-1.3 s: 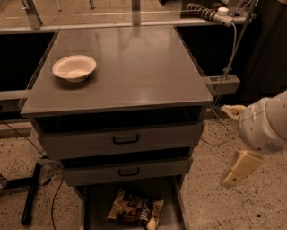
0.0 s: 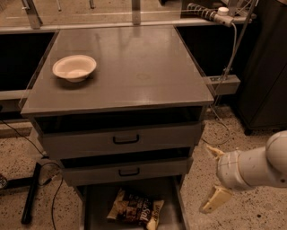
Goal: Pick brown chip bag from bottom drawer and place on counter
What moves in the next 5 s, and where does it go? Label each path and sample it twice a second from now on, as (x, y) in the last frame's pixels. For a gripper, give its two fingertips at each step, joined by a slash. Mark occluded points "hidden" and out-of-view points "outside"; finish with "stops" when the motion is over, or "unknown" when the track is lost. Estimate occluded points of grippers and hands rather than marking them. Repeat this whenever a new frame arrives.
robot gripper: (207, 147)/(201, 211) (200, 159)/(196, 219) (192, 172)/(190, 227) (190, 175)/(186, 226) (187, 175)/(183, 226) (181, 175)/(176, 222) (177, 176)/(170, 220) (174, 180)/(166, 222) (174, 180)/(165, 222) (161, 190)/(153, 228) (148, 201)/(142, 228)

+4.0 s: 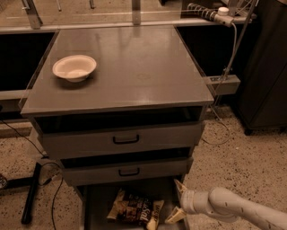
brown chip bag: (135, 210) (135, 210) (135, 210) (135, 210) (134, 212) (133, 213) (131, 215) (132, 216) (135, 215) (140, 211) (149, 206)
robot gripper: (174, 180)/(165, 222) (161, 190)/(153, 228) (148, 201)/(142, 228) (147, 202)/(142, 228) (145, 205)/(141, 228) (142, 210)/(140, 224) (139, 215)/(139, 221) (140, 217)/(140, 221) (144, 216)/(144, 221) (151, 212)/(151, 217) (163, 208)/(163, 213)

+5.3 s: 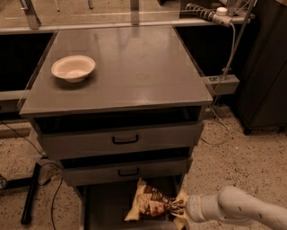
brown chip bag: (155, 203) (163, 194) (169, 183) (167, 181) (162, 173) (162, 161) (167, 145) (170, 132) (168, 118) (164, 103) (156, 84)
robot gripper: (170, 205)/(170, 211) (178, 195)/(178, 201) (184, 183)/(184, 189) (183, 180)/(183, 186) (180, 172)/(180, 177) (181, 158)/(182, 165) (187, 139)/(189, 147) (191, 124)/(193, 134) (189, 110)/(191, 118) (182, 95)/(185, 102) (171, 75)/(174, 80)

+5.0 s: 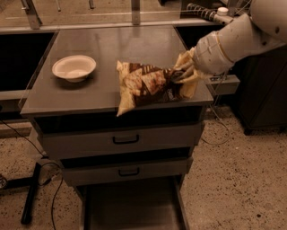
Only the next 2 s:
brown chip bag: (156, 84) (152, 71) (152, 66) (151, 68) (151, 68)
robot gripper: (171, 75)/(174, 80) (168, 66)/(170, 72) (167, 66)/(167, 70) (165, 66)/(164, 71) (165, 66)/(164, 71)

